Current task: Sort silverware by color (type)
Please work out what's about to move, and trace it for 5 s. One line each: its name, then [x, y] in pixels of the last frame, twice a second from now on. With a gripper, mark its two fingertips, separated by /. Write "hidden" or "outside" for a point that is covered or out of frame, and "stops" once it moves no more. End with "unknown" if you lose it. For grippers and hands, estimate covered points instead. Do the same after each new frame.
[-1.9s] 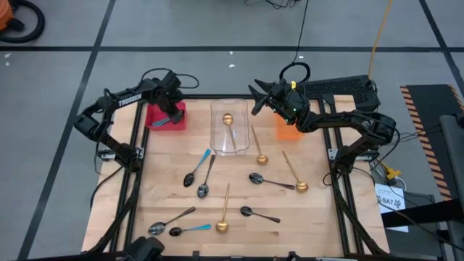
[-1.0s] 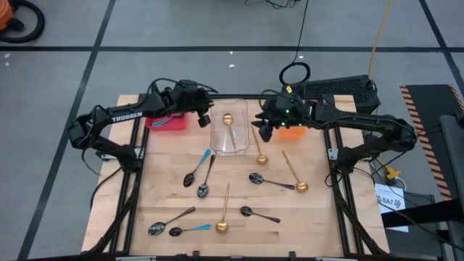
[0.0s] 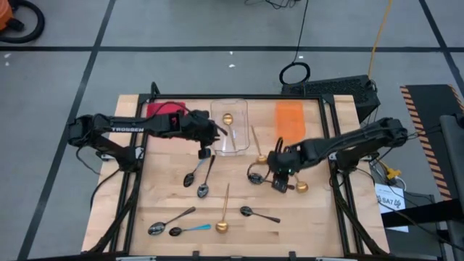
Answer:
dark metal spoon: [270, 181] [270, 181] [270, 181] [270, 183] [269, 170] [269, 146] [276, 121] [293, 118] [292, 121] stops
robot's left gripper: [220, 137]/[220, 140] [218, 150]/[218, 153] [215, 157]/[215, 160] [214, 157]/[214, 160] [214, 148]/[213, 152] [208, 129]/[209, 132] [204, 119]/[205, 122] [201, 111]/[201, 114] stops
robot's right gripper: [274, 179]/[277, 172] [270, 185]/[271, 177] [265, 187]/[266, 180] [263, 184]/[264, 183] [264, 181]/[264, 181] [264, 153]/[264, 153] [272, 112]/[272, 112] [289, 113]/[289, 113] [289, 119]/[289, 119] stops

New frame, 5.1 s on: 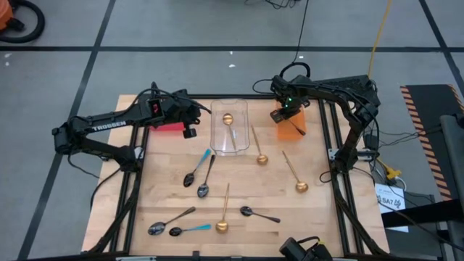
gold spoon: [295, 174] [295, 174] [295, 174] [295, 174] [295, 174] [295, 174] [294, 175] [280, 182] stops
robot's left gripper: [200, 111]/[200, 114] [199, 114]/[200, 117] [196, 121]/[197, 124] [199, 126]/[199, 129] stops
robot's right gripper: [286, 119]/[288, 118] [285, 120]/[288, 118] [275, 122]/[278, 120] [268, 139]/[271, 136] [277, 158]/[279, 155] [296, 170]/[299, 167] [297, 179]/[300, 177] [288, 185]/[290, 182] [283, 175]/[280, 172] [275, 178]/[271, 177] [276, 180]/[272, 179]

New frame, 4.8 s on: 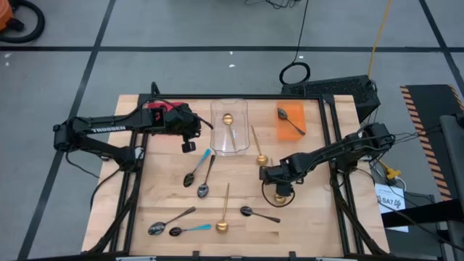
gold spoon: [277, 183] [277, 183] [274, 186] [272, 181] [265, 173] [247, 145] [233, 118] [230, 114] [229, 115] [231, 119] [231, 127]
robot's left gripper: [200, 127]/[201, 131] [200, 127]/[201, 130] [200, 127]/[201, 130] [201, 127]/[201, 130] [200, 127]/[201, 130] [199, 124]/[199, 127] [194, 123]/[195, 126] [188, 118]/[189, 122] stops
robot's right gripper: [276, 179]/[272, 179] [276, 180]/[273, 180] [280, 188]/[280, 187] [280, 189]/[279, 189] [269, 182]/[269, 182] [250, 154]/[250, 154] [234, 121]/[234, 121] [230, 112]/[230, 112] [227, 118]/[228, 118] [231, 121]/[232, 120] [229, 132]/[229, 132]

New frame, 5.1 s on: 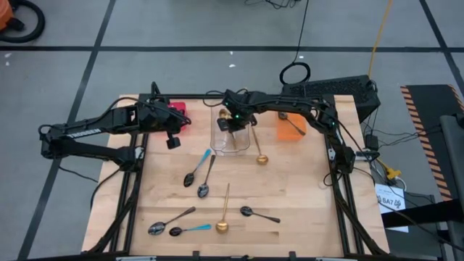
robot's left gripper: [186, 120]/[187, 123] [186, 120]/[187, 124] [186, 120]/[187, 124] [186, 121]/[187, 124] [185, 121]/[187, 124] [187, 125]/[188, 128] [195, 136]/[196, 139] [194, 152]/[195, 155] [195, 167]/[196, 170] [195, 166]/[198, 170] [196, 168]/[199, 172]
robot's right gripper: [229, 132]/[229, 132] [229, 129]/[231, 129] [226, 131]/[230, 130] [226, 122]/[229, 119] [234, 130]/[235, 125] [244, 142]/[245, 138] [250, 151]/[251, 147] [251, 157]/[252, 153] stops

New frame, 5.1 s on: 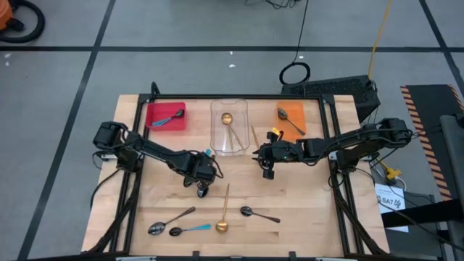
blue-handled spoon: [196, 169] [196, 169] [192, 168] [188, 171] [188, 182] [194, 182] [198, 180] [202, 179] [203, 179] [205, 179] [211, 175]
robot's left gripper: [195, 168]/[199, 172] [195, 169]/[198, 173] [188, 169]/[188, 169] [187, 172]/[188, 172] [183, 187]/[183, 187] [192, 183]/[192, 183] [198, 181]/[198, 181] [199, 181]/[199, 181] [199, 181]/[199, 181] [202, 182]/[202, 182] [199, 174]/[199, 178]
robot's right gripper: [251, 158]/[252, 154] [251, 158]/[252, 154] [251, 158]/[252, 154] [251, 158]/[252, 154] [242, 161]/[242, 157] [223, 167]/[223, 164] [218, 175]/[217, 166] [219, 180]/[216, 170] [219, 179]/[217, 172] [218, 175]/[218, 175] [223, 172]/[223, 172]

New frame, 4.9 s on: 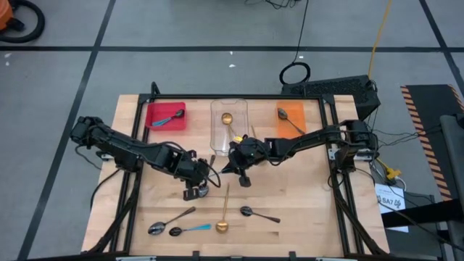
blue-handled spoon: [207, 177] [228, 166] [234, 149] [235, 143] [234, 139] [229, 149] [229, 151] [229, 151] stops
robot's left gripper: [201, 177]/[201, 181] [207, 158]/[207, 163] [212, 157]/[212, 162] [220, 162]/[219, 166] [223, 152]/[224, 157] [227, 146]/[228, 151] [227, 149]/[227, 154] [230, 148]/[230, 154] [238, 148]/[238, 153] [237, 147]/[238, 151] [237, 146]/[237, 147]
robot's right gripper: [221, 173]/[221, 172] [241, 163]/[241, 163] [250, 148]/[250, 148] [253, 135]/[253, 135] [247, 142]/[247, 142] [238, 150]/[238, 150] [238, 151]/[238, 151] [238, 150]/[238, 150] [238, 150]/[238, 150] [238, 150]/[238, 150] [237, 147]/[237, 145]

